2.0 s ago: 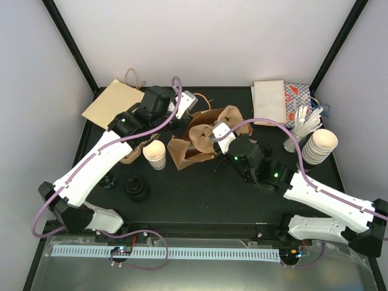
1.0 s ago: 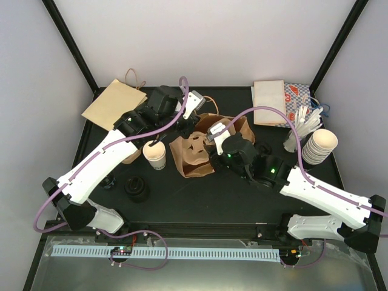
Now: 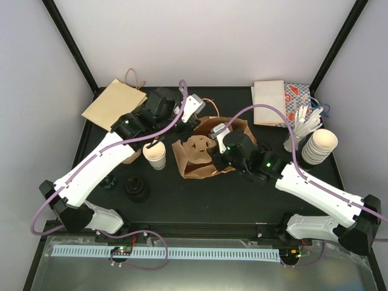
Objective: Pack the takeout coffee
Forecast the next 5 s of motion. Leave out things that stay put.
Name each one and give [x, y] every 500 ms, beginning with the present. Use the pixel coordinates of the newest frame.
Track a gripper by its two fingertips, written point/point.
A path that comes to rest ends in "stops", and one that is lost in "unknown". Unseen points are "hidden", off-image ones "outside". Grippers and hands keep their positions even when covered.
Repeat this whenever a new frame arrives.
brown paper bag: [212, 147] [213, 151] [215, 155] [216, 157] [216, 158] [216, 158] [217, 158] [218, 157] [220, 158] [223, 162] [226, 171]
brown pulp cup carrier: [210, 144] [210, 146] [212, 154] [212, 156] [212, 157] [212, 157] [213, 158] [214, 159] [216, 161] [219, 164] hidden
robot's left gripper: [199, 122]/[199, 122] [200, 126]/[201, 126] [204, 126]/[204, 127] [206, 129]/[207, 129] [205, 131]/[205, 131] [205, 132]/[205, 132] [205, 132]/[205, 132] [204, 131]/[204, 131] [203, 132]/[203, 132] [203, 136]/[203, 136] [207, 152]/[207, 152]
robot's right gripper: [208, 150]/[215, 146] [208, 151]/[214, 148] [209, 159]/[215, 155] [207, 160]/[213, 156] [209, 161]/[215, 158] [209, 161]/[215, 158] [208, 162]/[214, 159] [208, 163]/[214, 160] [208, 163]/[214, 160] [211, 162]/[218, 159] [216, 168]/[222, 164]

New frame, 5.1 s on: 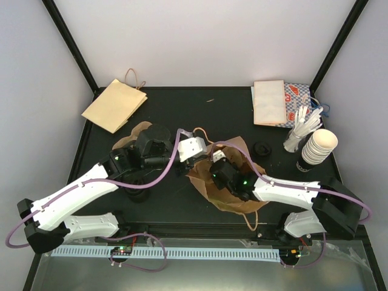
brown paper bag: [227, 175] [226, 179] [226, 178] [226, 180] [226, 181] [228, 181] [230, 180] [228, 178] [222, 178] [217, 181] [218, 181]
robot's left gripper: [207, 156]/[207, 156] [207, 161]/[207, 161] [209, 162]/[209, 163] [206, 164]/[206, 165] [206, 167]/[206, 168] [208, 167]/[208, 167] [205, 161]/[205, 161] [203, 154]/[203, 154] [199, 160]/[199, 161] stops
robot's right gripper: [216, 170]/[222, 166] [213, 171]/[220, 167] [211, 167]/[218, 164] [205, 170]/[220, 162] [203, 174]/[222, 163] [205, 179]/[223, 164] [205, 182]/[223, 165] [203, 182]/[220, 165] [195, 187]/[207, 166] [197, 191]/[207, 169] [203, 190]/[210, 169]

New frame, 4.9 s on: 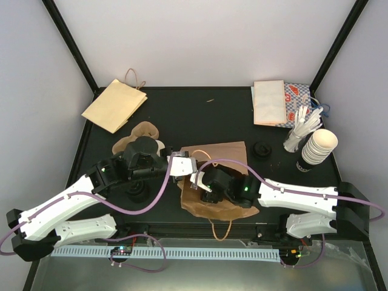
brown paper bag: [218, 181] [218, 182] [220, 184] [218, 184] [215, 185] [214, 188] [216, 188] stops
robot's left gripper: [197, 162]/[197, 163] [198, 163]/[198, 163] [198, 168]/[198, 168] [197, 170]/[197, 170] [200, 166]/[200, 166] [200, 169]/[200, 170] [202, 170]/[202, 170] [202, 170]/[202, 170] [202, 174]/[202, 174] [204, 179]/[204, 179] [204, 180]/[204, 180]
robot's right gripper: [202, 190]/[209, 169] [206, 184]/[209, 171] [210, 178]/[210, 178] [211, 177]/[211, 177] [198, 174]/[198, 174] [197, 176]/[197, 176] [202, 180]/[202, 180] [212, 177]/[212, 177] [216, 174]/[216, 174] [213, 172]/[213, 172] [212, 172]/[212, 172]

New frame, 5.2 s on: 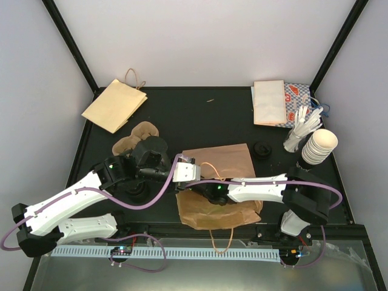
brown paper bag: [219, 187] [222, 188] [221, 192] [220, 195] [223, 192] [225, 189] [223, 192] [219, 197] [216, 202] [216, 201] [216, 198]
robot's left gripper: [203, 181]/[203, 181] [205, 180]/[205, 181] [207, 180]/[207, 181] [207, 179]/[207, 179] [211, 179]/[211, 179] [206, 173]/[206, 173] [199, 171]/[199, 171] [201, 177]/[201, 177] [203, 190]/[203, 190] [205, 193]/[205, 193] [205, 193]/[205, 193]
robot's right gripper: [212, 172]/[212, 172] [214, 175]/[214, 175] [217, 180]/[217, 180] [218, 190]/[218, 190] [215, 182]/[215, 182] [214, 176]/[214, 176] [201, 170]/[201, 170] [198, 188]/[198, 188] [202, 195]/[202, 195] [208, 189]/[208, 189] [211, 182]/[211, 182]

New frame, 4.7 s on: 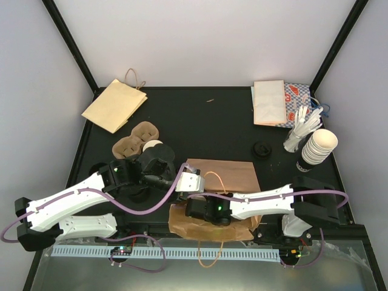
brown paper bag: [217, 199] [216, 196] [215, 196] [217, 198] [219, 200] [226, 186] [220, 165] [215, 146] [210, 128] [208, 120] [210, 121]
brown pulp cup carrier: hidden hidden hidden hidden hidden [221, 189] [214, 176] hidden hidden hidden hidden
robot's left gripper: [205, 194]/[205, 194] [205, 192]/[205, 192] [205, 190]/[205, 190] [206, 191]/[206, 191] [209, 182]/[209, 182] [217, 151]/[217, 151] [210, 136]/[210, 137] [197, 114]/[197, 114] [188, 99]/[189, 99] [181, 94]/[192, 95] [165, 84]/[184, 88]
robot's right gripper: [211, 185]/[211, 185] [210, 180]/[210, 180] [209, 179]/[209, 179] [207, 180]/[207, 180] [210, 187]/[210, 187] [208, 172]/[208, 172] [216, 146]/[216, 146] [251, 117]/[265, 112] [256, 127]/[286, 123] [250, 136]/[278, 133] [245, 139]/[272, 136]

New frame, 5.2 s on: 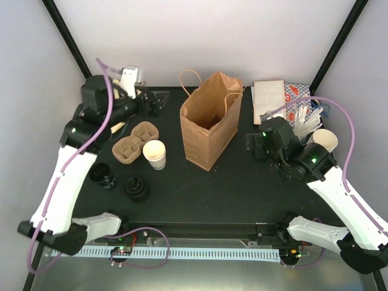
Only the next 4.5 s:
black paper cup: [321, 145] [321, 145] [321, 145] [321, 145] [321, 145] [321, 145] [320, 145] [319, 144] [317, 143] [322, 136]
robot's left gripper: [147, 89]/[169, 94] [136, 128]/[158, 135] [137, 149]/[157, 157] [141, 150]/[160, 160] stops
robot's right gripper: [248, 138]/[275, 136] [295, 127]/[321, 135] [328, 134]/[343, 144] [332, 138]/[343, 148] [323, 140]/[333, 151] [326, 142]/[336, 153] [326, 142]/[334, 151] [327, 145]/[329, 148] [327, 146]/[328, 147] [334, 140]/[334, 140]

